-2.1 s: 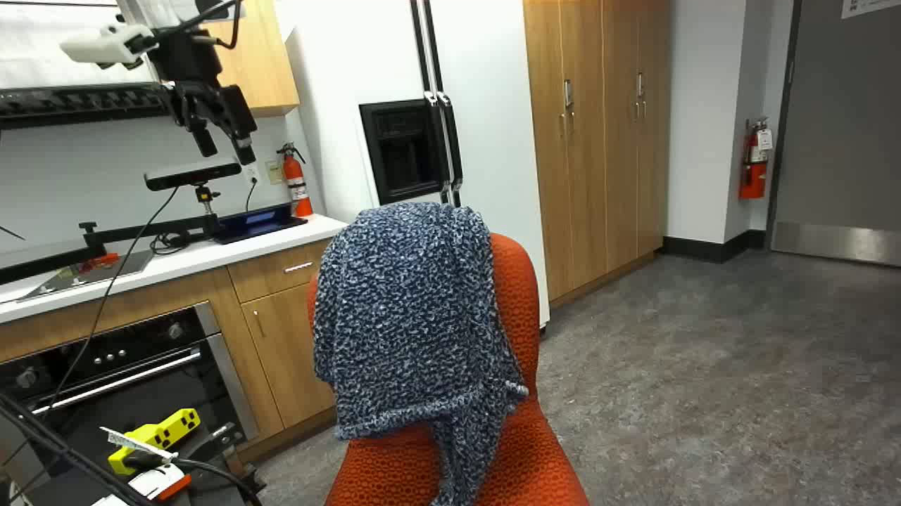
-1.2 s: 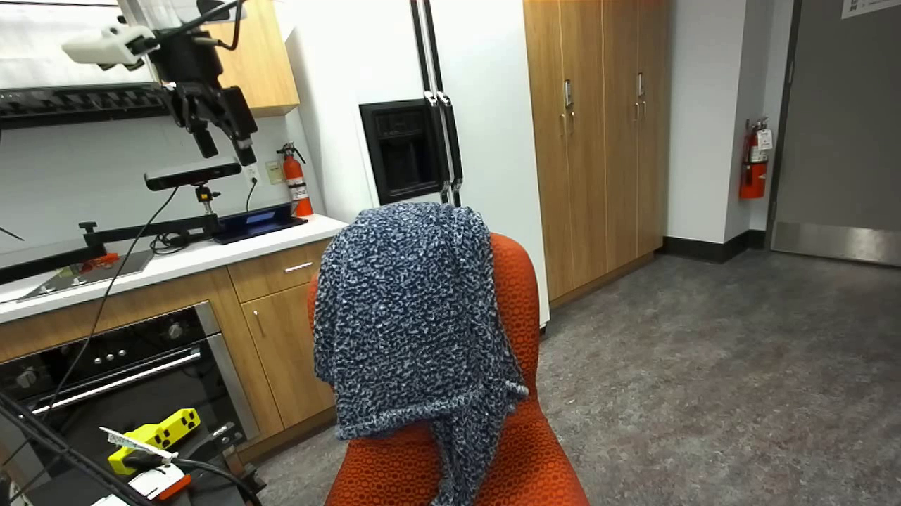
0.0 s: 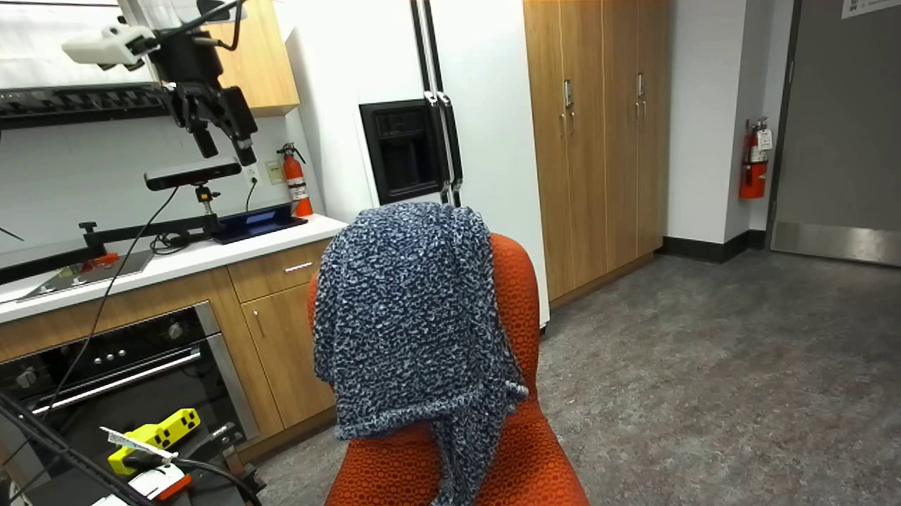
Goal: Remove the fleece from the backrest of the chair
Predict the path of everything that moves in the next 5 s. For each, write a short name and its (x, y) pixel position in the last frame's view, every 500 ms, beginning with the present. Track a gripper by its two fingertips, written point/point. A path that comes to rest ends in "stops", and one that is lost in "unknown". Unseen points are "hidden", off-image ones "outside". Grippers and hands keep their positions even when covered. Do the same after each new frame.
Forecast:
gripper: (249, 163)/(214, 156) (265, 183)/(230, 178) (319, 205)/(279, 206) (368, 202)/(326, 209) (375, 195)/(335, 203) (380, 201)/(339, 208) (410, 210)/(371, 218) (413, 213)/(376, 222) (413, 224)/(377, 231) (415, 227)/(388, 232) (413, 213)/(408, 214)

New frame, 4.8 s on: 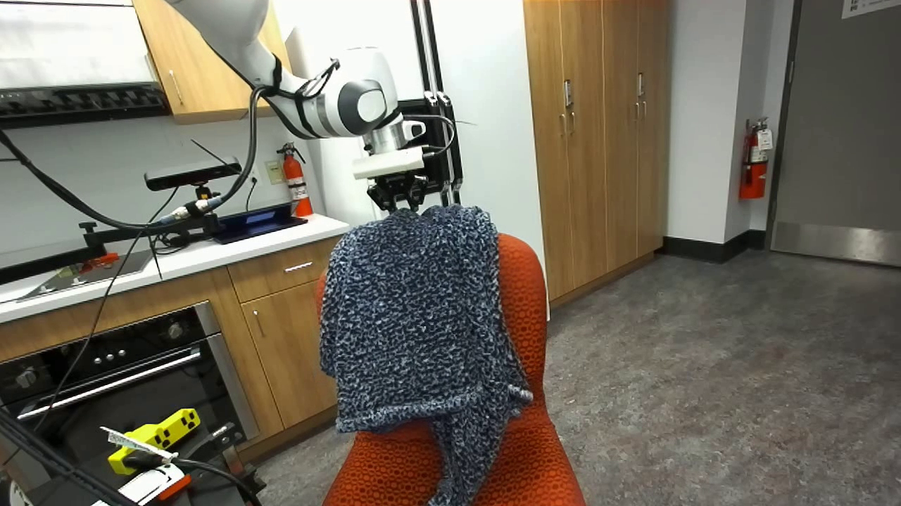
blue-gray speckled fleece: (422, 339) (432, 326) (434, 304) (431, 292) (430, 313) (439, 343) (446, 368) stops
orange swivel chair: (446, 385) (451, 385) (455, 386) (459, 387) (462, 387) stops
gripper: (415, 220)/(401, 223) (411, 187)/(409, 188) (394, 111)/(392, 113) (363, 85)/(361, 87) (348, 131)/(346, 133) (333, 149)/(319, 156) (384, 152)/(348, 165) (431, 175)/(393, 186) (445, 214)/(407, 221) (452, 231)/(415, 236) (446, 229)/(431, 230)

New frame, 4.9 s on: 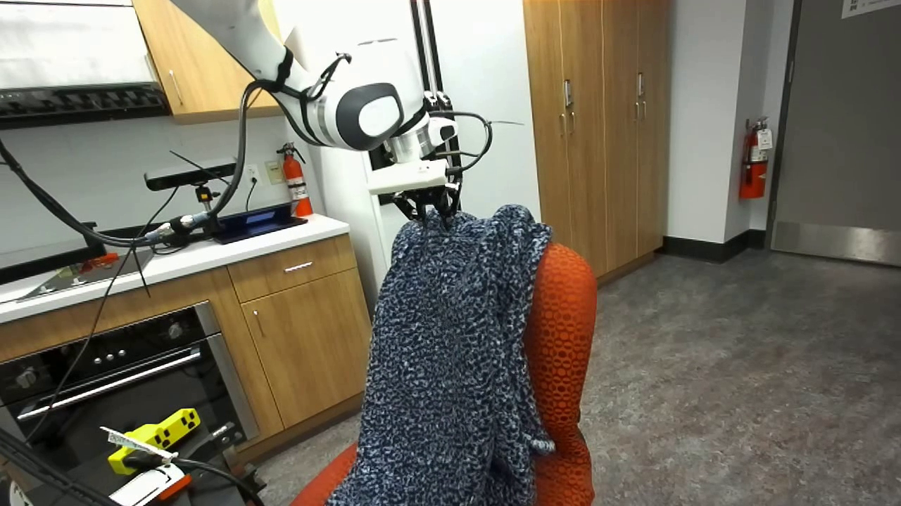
blue-gray speckled fleece: (446, 368) (438, 356) (423, 344) (408, 342) (401, 342) (398, 342) (391, 344) (383, 344) (398, 396) (408, 433) (409, 439)
gripper: (448, 231)/(431, 233) (423, 194)/(419, 195) (375, 159)/(371, 161) (336, 156)/(332, 158) (319, 155)/(316, 158) (318, 156)/(315, 158) (311, 162)/(310, 165) (307, 161)/(306, 164) (320, 147)/(314, 155) (424, 102)/(394, 126) (419, 120)/(386, 141)

